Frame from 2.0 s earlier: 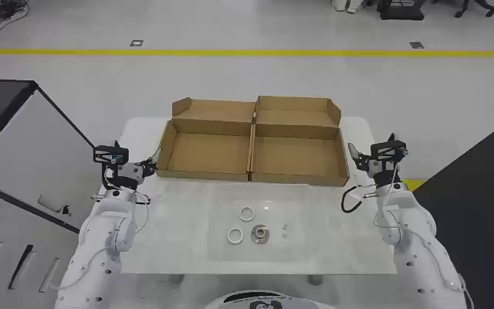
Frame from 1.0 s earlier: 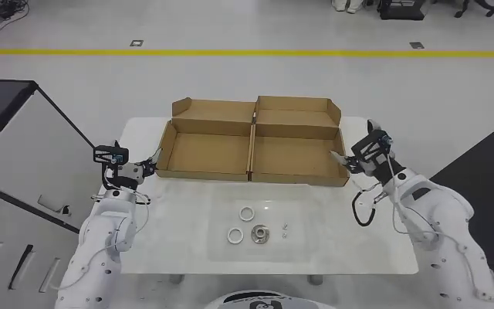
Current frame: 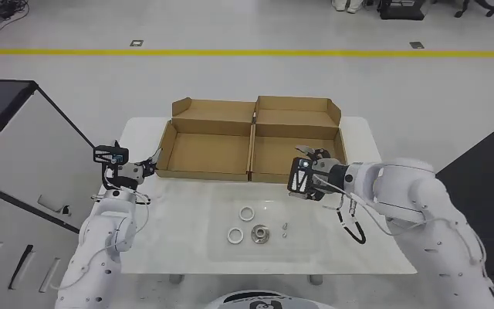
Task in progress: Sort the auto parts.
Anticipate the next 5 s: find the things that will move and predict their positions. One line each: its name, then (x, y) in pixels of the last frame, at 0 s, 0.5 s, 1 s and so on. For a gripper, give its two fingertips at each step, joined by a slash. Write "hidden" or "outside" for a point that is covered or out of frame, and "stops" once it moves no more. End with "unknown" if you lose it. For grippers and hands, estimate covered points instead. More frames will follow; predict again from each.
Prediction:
robot's right gripper: (290, 199)/(300, 145) (292, 218)/(294, 164) (302, 234)/(299, 181) (303, 244)/(298, 190) (294, 240)/(294, 190) (287, 232)/(291, 191) (283, 228)/(286, 204) (284, 231)/(286, 208) (283, 233)/(285, 213) (283, 231)/(285, 214) (281, 229)/(283, 214)

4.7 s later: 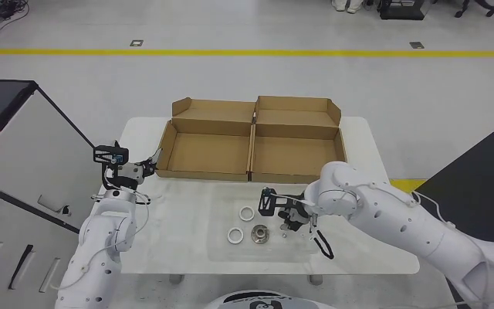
small silver bolt: (285, 226) (284, 225) (283, 225) (283, 224) (283, 225) (282, 224) (282, 223) (281, 221) (281, 218) (284, 212) (287, 207)
robot's right gripper: (283, 230)/(284, 214) (280, 228)/(282, 213) (280, 228)/(282, 215) (280, 220)/(280, 219) (280, 227)/(282, 214) (280, 229)/(282, 213) (283, 226)/(284, 218) (282, 220)/(282, 219) (280, 214)/(280, 214) (283, 206)/(283, 205) (289, 202)/(289, 201)

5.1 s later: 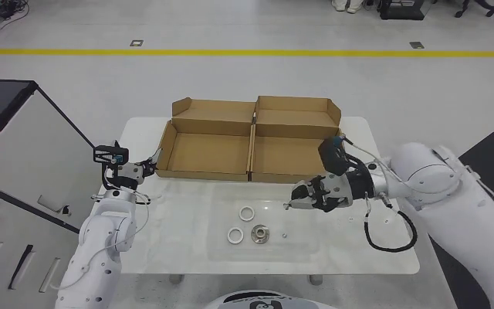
small silver bolt: (287, 205) (293, 202) (298, 198) (302, 204) (355, 183) (376, 169) (348, 160) (313, 152) (306, 146) (267, 144) (231, 148)
robot's right gripper: (289, 202)/(289, 202) (294, 199)/(294, 198) (299, 194)/(299, 194) (301, 199)/(300, 198) (339, 175)/(338, 175) (361, 165)/(359, 165) (356, 161)/(354, 161) (290, 144)/(289, 144) (329, 145)/(327, 146) (255, 139)/(254, 140) (233, 146)/(232, 146)

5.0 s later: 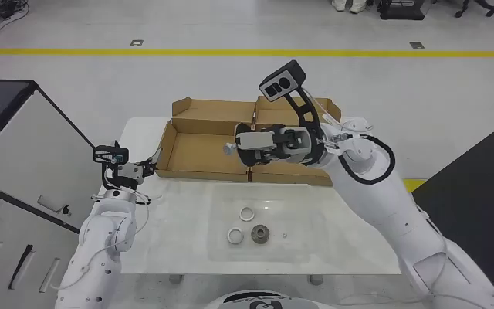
small silver bolt: (231, 148) (295, 151) (292, 160) (308, 164) (329, 173) (347, 179) (337, 167) (328, 155) (325, 142) (322, 130) (321, 125)
robot's right gripper: (233, 146)/(232, 146) (292, 148)/(290, 148) (289, 157)/(288, 157) (289, 157)/(288, 157) (343, 176)/(342, 177) (341, 178)/(339, 179) (341, 178)/(339, 179) (335, 164)/(333, 164) (319, 140)/(318, 141) (318, 132)/(318, 132) (324, 115)/(324, 115)

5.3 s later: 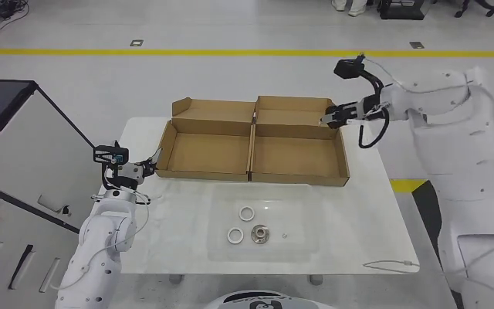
small silver bolt: (321, 124) (316, 131) (315, 142) (314, 150) (310, 153) (306, 157) stops
robot's right gripper: (323, 120)/(324, 120) (318, 128)/(318, 127) (317, 142)/(318, 142) (313, 153)/(313, 153) (312, 155)/(312, 155) (314, 158)/(314, 158) (297, 160)/(326, 149) (290, 147)/(322, 136) (290, 173)/(318, 149) (294, 187)/(319, 157) (292, 192)/(315, 156)

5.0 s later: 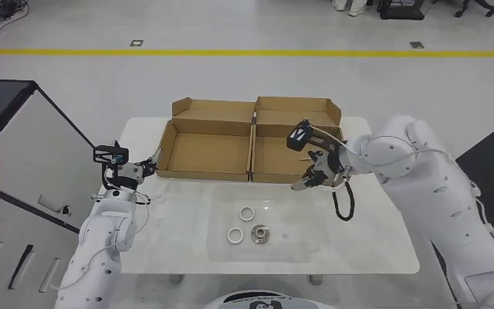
robot's right gripper: (292, 192)/(315, 156) (288, 211)/(301, 165) (292, 225)/(298, 177) (290, 232)/(295, 184) (283, 235)/(288, 190) (277, 228)/(282, 204) (275, 235)/(280, 216) (278, 239)/(283, 221) (281, 240)/(286, 224) (282, 240)/(286, 228) (284, 238)/(287, 229)

